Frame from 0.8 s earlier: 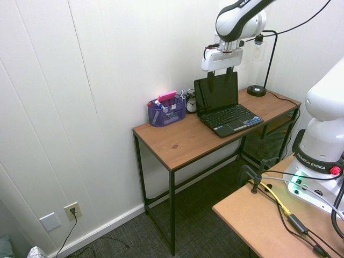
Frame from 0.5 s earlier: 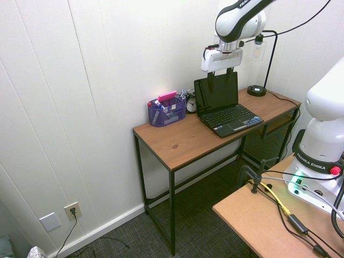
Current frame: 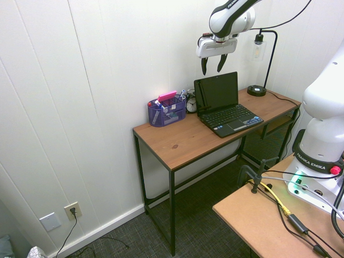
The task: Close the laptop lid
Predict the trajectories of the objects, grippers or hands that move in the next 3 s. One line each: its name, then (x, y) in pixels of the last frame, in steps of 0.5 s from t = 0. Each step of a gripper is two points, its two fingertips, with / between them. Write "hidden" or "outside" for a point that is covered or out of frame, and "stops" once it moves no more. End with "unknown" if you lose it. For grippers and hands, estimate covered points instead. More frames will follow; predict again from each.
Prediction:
robot gripper: (204, 75)/(218, 72) (203, 73)/(217, 71) (205, 74)/(216, 73) (209, 77)/(215, 76) (213, 79)/(216, 79) (218, 83)/(219, 82) (225, 88)/(226, 87)

